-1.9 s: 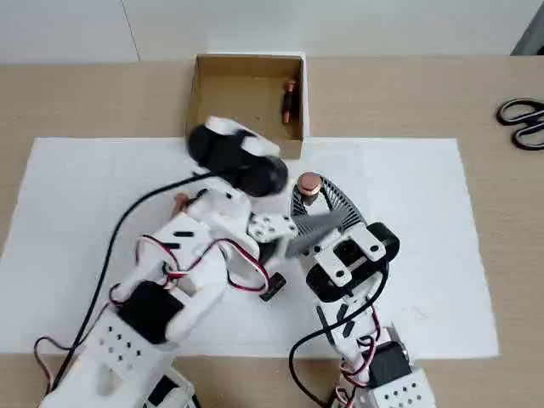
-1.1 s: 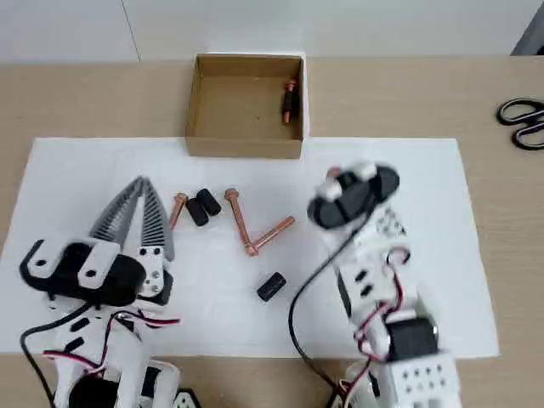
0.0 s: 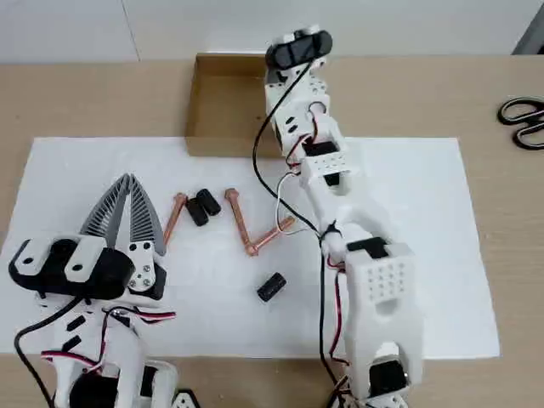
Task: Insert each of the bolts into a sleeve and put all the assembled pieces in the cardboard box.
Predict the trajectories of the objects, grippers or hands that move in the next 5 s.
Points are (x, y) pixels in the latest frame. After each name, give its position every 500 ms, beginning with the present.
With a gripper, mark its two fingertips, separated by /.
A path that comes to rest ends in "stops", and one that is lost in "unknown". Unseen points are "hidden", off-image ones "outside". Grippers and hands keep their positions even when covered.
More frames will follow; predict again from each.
left gripper: (127, 173)/(133, 174) (131, 175)/(137, 175) (131, 175)/(137, 175) (107, 184)/(113, 184) (93, 189)/(99, 189) (93, 189)/(99, 189) (93, 190)/(99, 190) (95, 190)/(101, 190) (97, 190)/(103, 190) (97, 190)/(103, 190) (104, 205)/(110, 204)
right gripper: (272, 85)/(289, 82) (267, 104)/(283, 100) (268, 105)/(286, 103) (265, 120)/(286, 116) (263, 151)/(286, 146) (261, 208)/(286, 203) (259, 265)/(286, 259) (259, 274)/(286, 269) (259, 280)/(282, 275) (261, 285)/(279, 281) (277, 257)/(295, 252)

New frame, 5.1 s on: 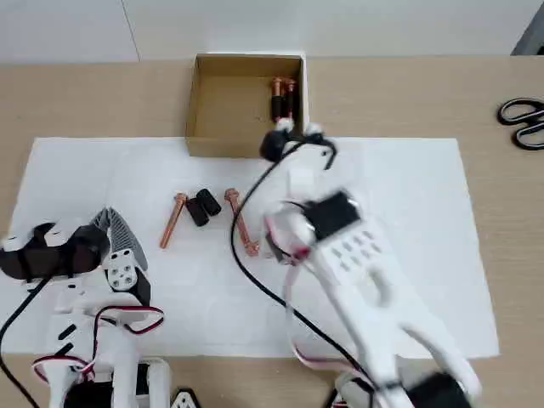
copper bolt: (173, 220) (173, 220) hidden (173, 220) (173, 220) (173, 220) (173, 220) (173, 220) (174, 220) (175, 221) (173, 201)
left gripper: (105, 208)/(111, 207) (122, 204)/(130, 203) (153, 188)/(167, 187) (150, 187)/(178, 187) (156, 197)/(184, 200) (164, 204)/(189, 209) (164, 203)/(189, 208) (165, 202)/(189, 207) (168, 205)/(187, 209) (172, 208)/(185, 212) (169, 192)/(182, 195)
right gripper: (281, 250)/(299, 244) (313, 225)/(334, 220) (321, 228)/(343, 222) (319, 226)/(340, 217) (316, 223)/(337, 214) (316, 223)/(337, 214) (316, 224)/(337, 215) (316, 226)/(337, 216) (316, 226)/(337, 217) (316, 226)/(337, 217) (316, 219)/(338, 210)

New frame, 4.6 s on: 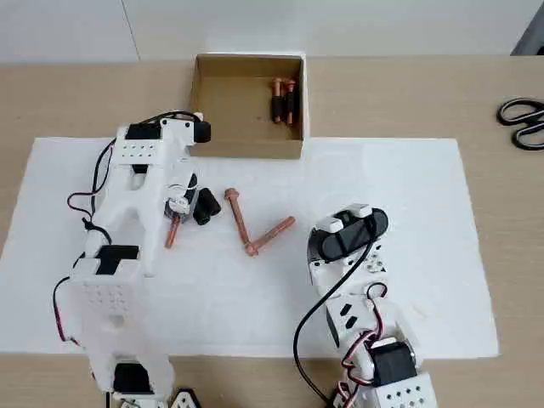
copper bolt: (175, 221) (172, 196) (169, 170) (181, 151) (223, 161) (256, 161) (268, 164) (271, 177) (282, 189) (292, 202) (289, 206)
black sleeve: hidden hidden hidden (323, 208) (311, 198) (293, 196) (285, 199) (288, 198) (294, 195) (292, 198) (288, 211)
left gripper: (173, 209)/(184, 212) (168, 188)/(181, 191) (163, 167)/(178, 169) (170, 150)/(194, 149) (203, 156)/(239, 153) (234, 155)/(272, 155) (249, 156)/(282, 158) (257, 168)/(287, 171) (269, 178)/(300, 188) (276, 181)/(304, 209) (236, 163)/(273, 194)
right gripper: (316, 226)/(337, 217) (316, 217)/(338, 209) (316, 207)/(338, 200) (309, 204)/(333, 197) (298, 194)/(321, 185) (281, 191)/(301, 180) (273, 194)/(291, 182) (275, 193)/(294, 181) (281, 189)/(302, 178) (278, 191)/(300, 180) (276, 203)/(299, 190)

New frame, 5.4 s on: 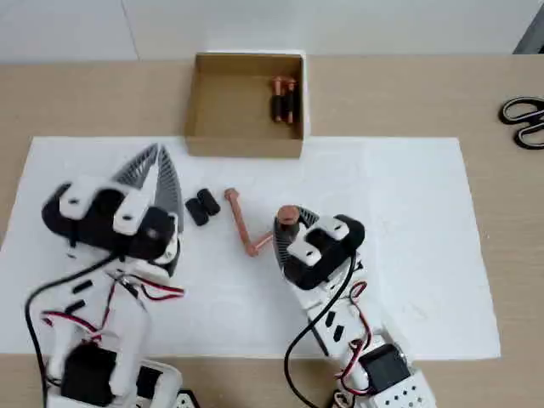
copper bolt: (288, 220) (314, 216) hidden hidden hidden hidden hidden (249, 100) stops
black sleeve: (288, 228) (313, 224) hidden hidden hidden hidden hidden (251, 105) stops
left gripper: (156, 144)/(163, 145) (116, 173)/(123, 173) (110, 174)/(117, 174) (105, 175)/(111, 175) (105, 175)/(111, 175) (105, 175)/(111, 175) (104, 180)/(110, 180) (101, 192)/(107, 192) (87, 203)/(93, 203) (66, 214)/(72, 214) (45, 225)/(52, 224)
right gripper: (275, 218)/(299, 207) (304, 217)/(326, 204) (289, 164)/(309, 154) (275, 120)/(293, 113) (262, 115)/(280, 108) (250, 109)/(267, 103) (230, 117)/(248, 110) (199, 146)/(218, 137) (187, 171)/(207, 160) (186, 192)/(207, 180) (185, 212)/(207, 201)

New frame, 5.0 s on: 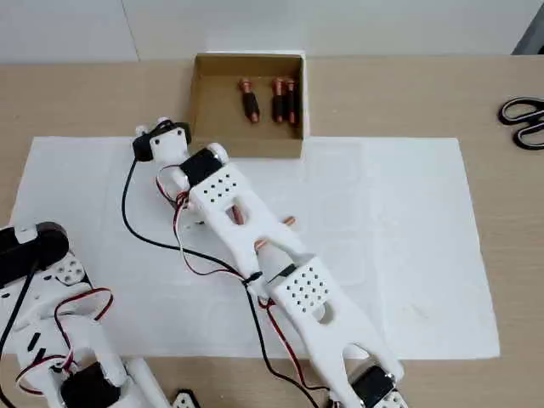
left gripper: (45, 225)/(52, 224) (45, 225)/(52, 224) (45, 225)/(52, 224) (45, 225)/(52, 224) (45, 225)/(52, 224) (45, 225)/(52, 224) (45, 225)/(52, 224) (45, 225)/(52, 224) (46, 225)/(53, 224) (55, 224)/(61, 223) (69, 221)/(76, 220)
right gripper: (185, 212)/(207, 201) (180, 209)/(202, 197) (174, 210)/(197, 197) (171, 208)/(194, 195) (166, 204)/(188, 190) (157, 213)/(178, 199) (154, 219)/(174, 206) (153, 221)/(170, 210) (153, 217)/(168, 208) (176, 190)/(192, 182) (253, 172)/(270, 167)

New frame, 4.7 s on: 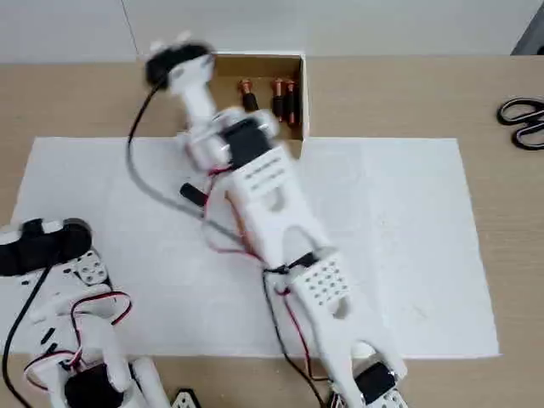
black sleeve: hidden (315, 189) (333, 197) (329, 204) (328, 207) (329, 208) (331, 210) (333, 216) hidden hidden hidden
left gripper: (67, 221)/(74, 220) (71, 220)/(78, 220) (72, 220)/(79, 219) (71, 221)/(78, 220) (71, 221)/(77, 220) (71, 221)/(77, 220) (71, 221)/(77, 220) (73, 222)/(80, 221) (100, 225)/(107, 225) (127, 221)/(135, 221) (162, 201)/(172, 201)
right gripper: (212, 163)/(230, 156) (279, 178)/(298, 175) (323, 193)/(342, 192) (321, 200)/(339, 199) (320, 203)/(337, 201) (320, 204)/(338, 202) (322, 207)/(341, 206) (324, 212)/(343, 210) (339, 207)/(358, 205) (365, 229)/(386, 226) (369, 229)/(392, 225)

